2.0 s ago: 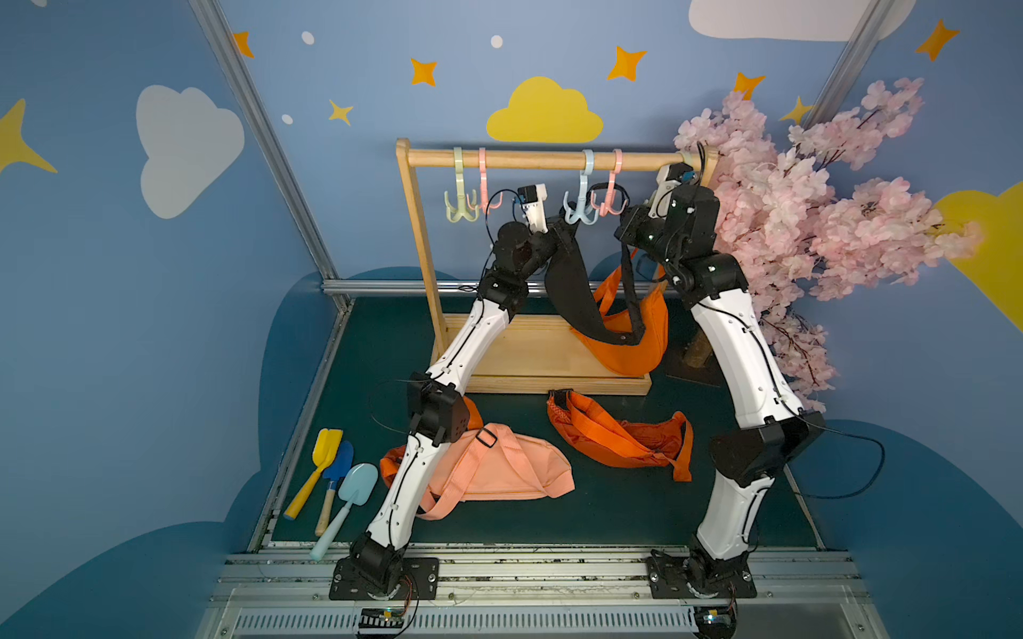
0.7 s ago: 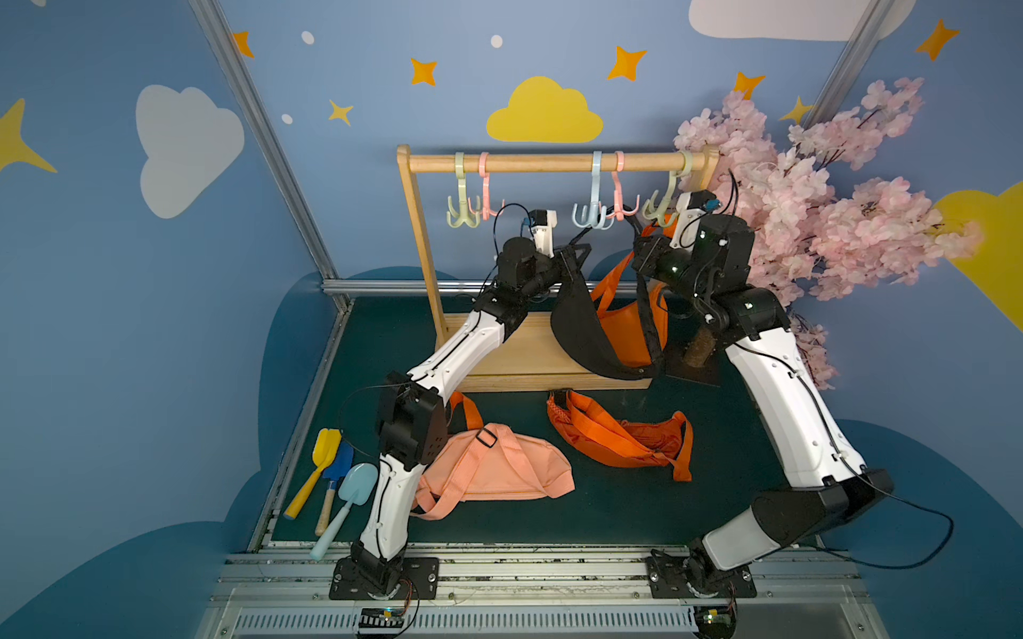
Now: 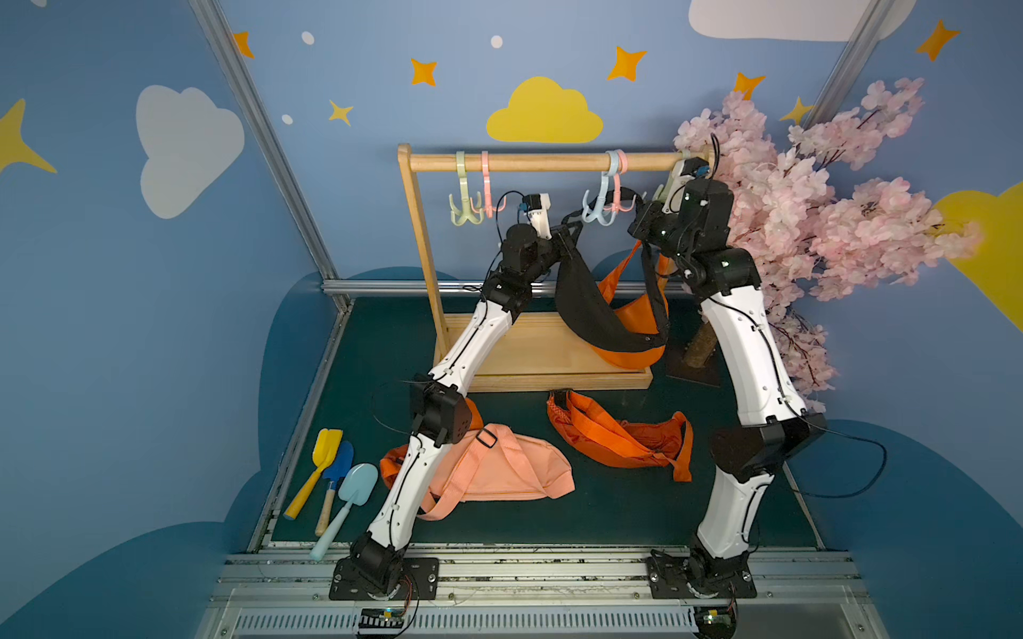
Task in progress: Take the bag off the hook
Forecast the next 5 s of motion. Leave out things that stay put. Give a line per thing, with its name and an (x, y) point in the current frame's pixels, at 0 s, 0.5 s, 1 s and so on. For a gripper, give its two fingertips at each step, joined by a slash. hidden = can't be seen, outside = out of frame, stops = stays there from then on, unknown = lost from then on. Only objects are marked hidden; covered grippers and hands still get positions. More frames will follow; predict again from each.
black bag: (599, 302) (601, 307) (601, 295) (600, 293) (601, 300) (601, 317) (602, 330) (615, 377) (612, 397) stops
robot's left gripper: (581, 224)/(581, 224) (586, 229)/(587, 229) (588, 208)/(589, 208) (581, 210)/(582, 210) (578, 215)/(579, 215) (580, 252)/(580, 251) (585, 265)/(586, 265) (611, 313)/(613, 313) (574, 350)/(599, 351) (549, 318)/(577, 325) (580, 287)/(604, 299)
robot's right gripper: (640, 208)/(641, 208) (633, 214)/(633, 214) (637, 203)/(638, 203) (639, 191)/(639, 191) (634, 194)/(634, 194) (628, 231)/(628, 231) (653, 244)/(653, 244) (664, 297)/(664, 297) (650, 350)/(670, 351) (674, 297)/(700, 298) (670, 276)/(696, 278)

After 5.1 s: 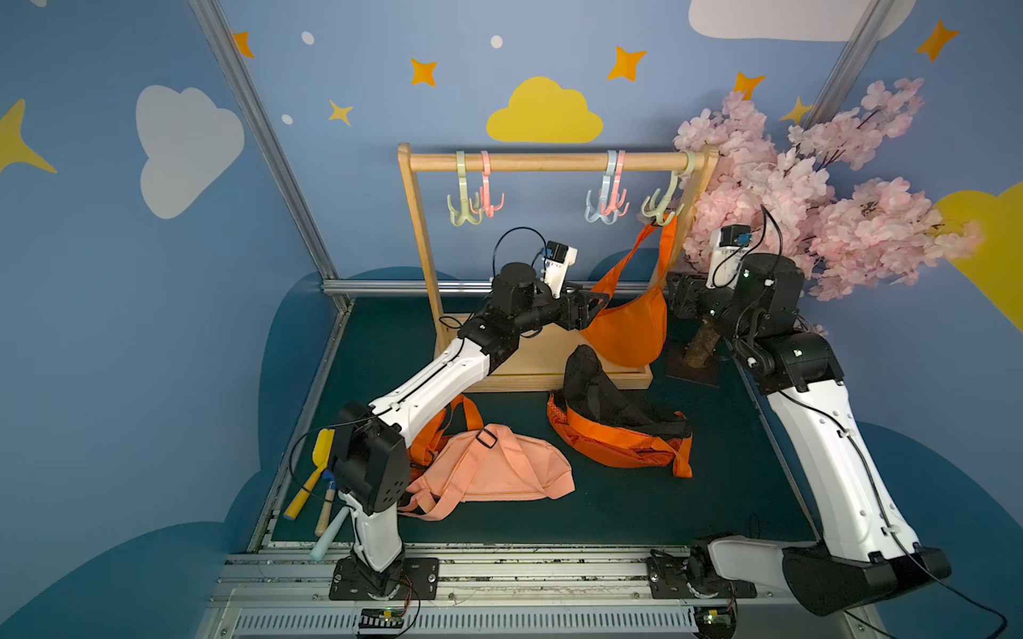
wooden rack: (548, 281) (548, 281) (548, 281) (548, 281) (548, 281) (540, 282) (530, 284) stops
light blue hook: (603, 193) (603, 193) (603, 193) (603, 193) (603, 193) (594, 195) (583, 197) stops
pink hook: (615, 190) (615, 190) (615, 190) (615, 190) (615, 190) (607, 192) (596, 195) stops
pale green hook: (665, 195) (665, 195) (665, 195) (665, 195) (664, 195) (657, 199) (649, 203) stops
robot's left gripper: (583, 288)/(607, 298) (607, 258)/(630, 267) (613, 261)/(635, 271) (609, 266)/(630, 275) (613, 271)/(614, 271) (618, 270)/(618, 270) (624, 260)/(625, 261) (613, 251)/(637, 258) (617, 265)/(637, 272) (589, 267)/(607, 270) (603, 262)/(619, 270)
robot's right gripper: (671, 275)/(697, 277) (692, 261)/(710, 264) (664, 256)/(682, 259) (659, 260)/(671, 262) (662, 258)/(668, 259) (653, 265)/(660, 265) (643, 273)/(650, 273) (657, 253)/(675, 253) (654, 249)/(669, 249) (630, 255)/(645, 255) (632, 249)/(632, 249)

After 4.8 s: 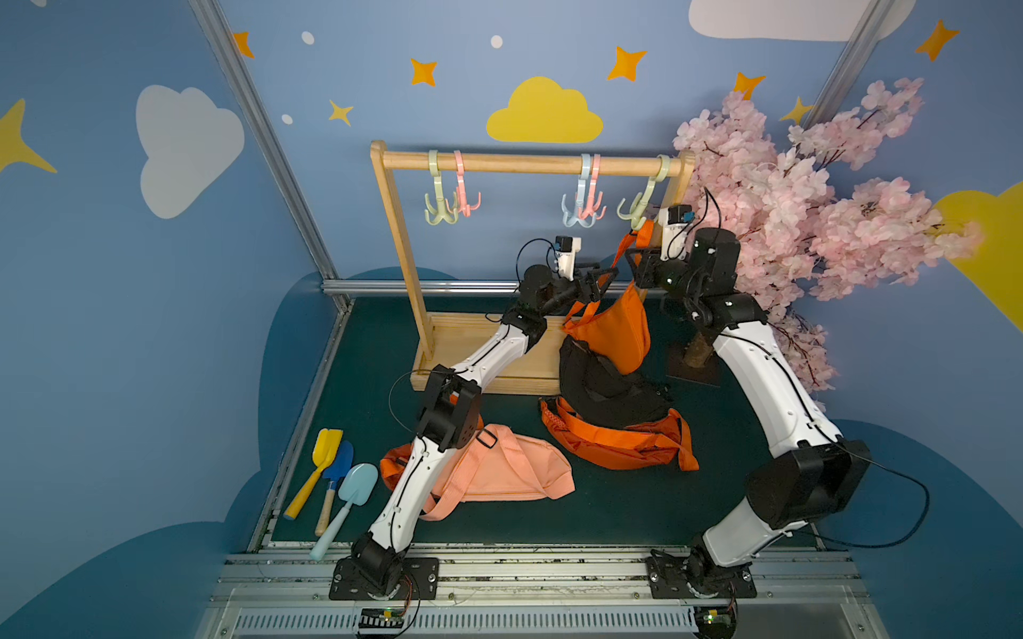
bright orange bag: (615, 324) (623, 316) (628, 311) (629, 317) (644, 360) (661, 446) (667, 484) (668, 501) (665, 505) stops
robot's left gripper: (598, 264)/(616, 270) (612, 244)/(621, 251) (621, 249)/(635, 259) (620, 241)/(632, 250) (592, 269)/(610, 275) (549, 330)/(574, 343) (433, 352)/(473, 349) (426, 372)/(465, 369) (396, 373)/(437, 362) (369, 398)/(409, 387) (388, 405)/(426, 401)
robot's right gripper: (628, 252)/(638, 252) (633, 249)/(633, 249) (649, 211)/(649, 211) (667, 202)/(667, 202) (675, 249)/(675, 249) (657, 366)/(679, 365) (692, 351)/(727, 361) (654, 422)/(686, 433) (649, 396)/(680, 409) (647, 395)/(678, 398) (647, 395)/(677, 395)

